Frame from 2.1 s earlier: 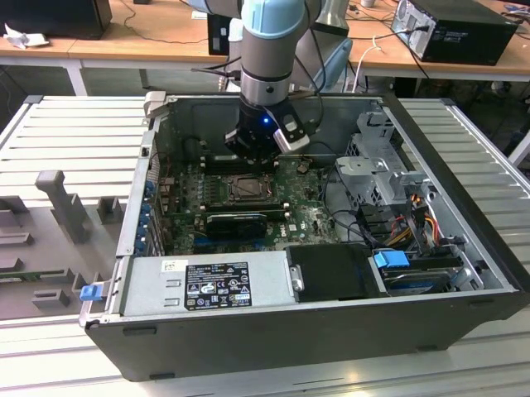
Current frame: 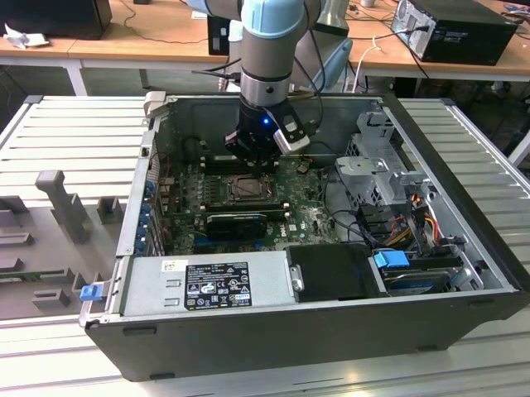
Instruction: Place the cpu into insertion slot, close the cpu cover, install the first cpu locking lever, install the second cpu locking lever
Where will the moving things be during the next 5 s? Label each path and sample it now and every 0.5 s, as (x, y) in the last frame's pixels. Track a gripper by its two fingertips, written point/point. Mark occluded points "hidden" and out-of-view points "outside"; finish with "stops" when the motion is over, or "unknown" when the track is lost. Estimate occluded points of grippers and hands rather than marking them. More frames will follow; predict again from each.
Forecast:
gripper: (257, 174)/(256, 174) (257, 174)/(256, 174) (257, 171)/(256, 171) (255, 167)/(255, 167) (252, 165)/(251, 165) (252, 164)/(252, 164) (255, 167)/(255, 167) (256, 170)/(255, 170) stops

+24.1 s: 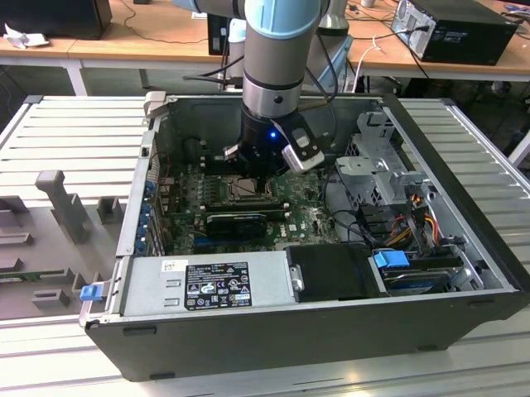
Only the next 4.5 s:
gripper: (260, 190)/(259, 190) (259, 191)/(259, 191) (259, 195)/(259, 195) (257, 191)/(257, 191) (254, 193)/(253, 193) (242, 197)/(241, 197) (238, 200)/(238, 200) (233, 200)/(232, 200) (230, 202)/(230, 202) (229, 203)/(229, 203)

